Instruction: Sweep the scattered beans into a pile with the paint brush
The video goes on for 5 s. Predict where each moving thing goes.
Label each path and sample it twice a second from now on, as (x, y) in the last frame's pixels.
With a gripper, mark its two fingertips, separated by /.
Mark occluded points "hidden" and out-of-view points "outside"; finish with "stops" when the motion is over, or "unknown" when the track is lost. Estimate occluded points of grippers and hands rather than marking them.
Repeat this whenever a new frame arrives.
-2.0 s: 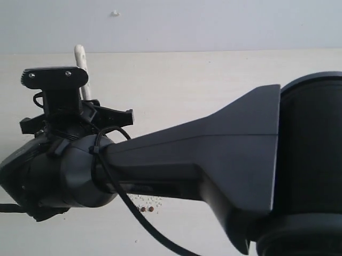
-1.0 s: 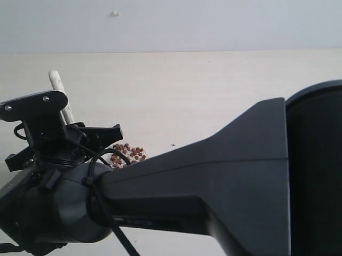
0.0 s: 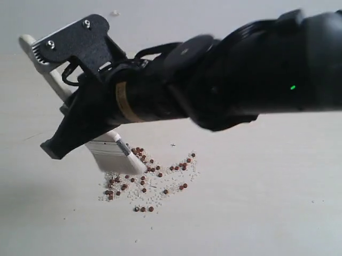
wooden-handled paint brush: (92, 125) (105, 155) (117, 181) (120, 179) (118, 162) (129, 167) (140, 171) (138, 149) (186, 74) (204, 64) (199, 99)
brown beans and white grains: (142, 175) (142, 175) (142, 175) (142, 175) (142, 174) (141, 173) (140, 173) (138, 170) (137, 169) stops
robot's right gripper: (65, 110)/(73, 104) (23, 128)/(26, 117) (101, 174)/(101, 166) (105, 171)/(107, 165) (96, 143)/(98, 138) (100, 170)/(101, 166) (119, 175)/(120, 171) (118, 131)/(119, 128) (127, 20)/(133, 17) (234, 68)/(243, 65) (206, 112)/(213, 109)

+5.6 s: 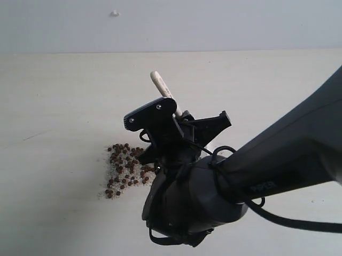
wooden-handled paint brush: (192, 141) (171, 143) (144, 147) (138, 116) (158, 148) (153, 164) (133, 159) (117, 152) (117, 147) (118, 141) (133, 132)
brown beans and white grains: (135, 169) (128, 170) (123, 171) hidden (123, 171) (122, 171) (121, 172) (120, 172) hidden hidden hidden
robot's right gripper: (180, 119)/(187, 116) (158, 120)/(165, 116) (131, 125)/(138, 121) (127, 95)/(135, 92) (154, 132)/(161, 128) (135, 150)/(142, 146) (111, 146)/(119, 143) (104, 122)/(112, 118) (119, 108)/(126, 104) (113, 121)/(119, 117) (100, 122)/(108, 118)

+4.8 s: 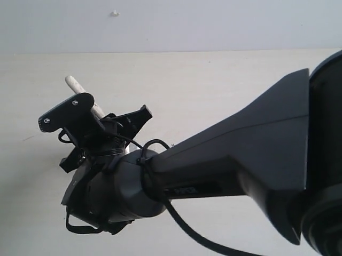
wooden-handled paint brush: (119, 138) (155, 123) (191, 109) (204, 139) (206, 147) (207, 151) (212, 161) stops
robot's right gripper: (105, 124)/(112, 119) (116, 103)/(123, 100) (167, 92)/(174, 86) (192, 118)/(198, 116) (192, 124)/(198, 125) (186, 143)/(191, 145) (193, 137)/(205, 141) (166, 143)/(179, 142) (178, 108)/(178, 108) (274, 78)/(274, 78) outside

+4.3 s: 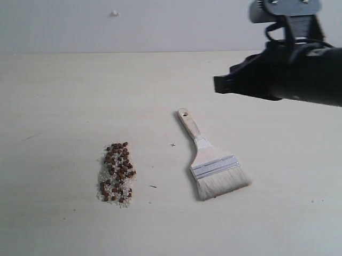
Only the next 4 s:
robot's right gripper: (234, 72)/(234, 72) (323, 44)/(323, 44) outside outside outside outside stops

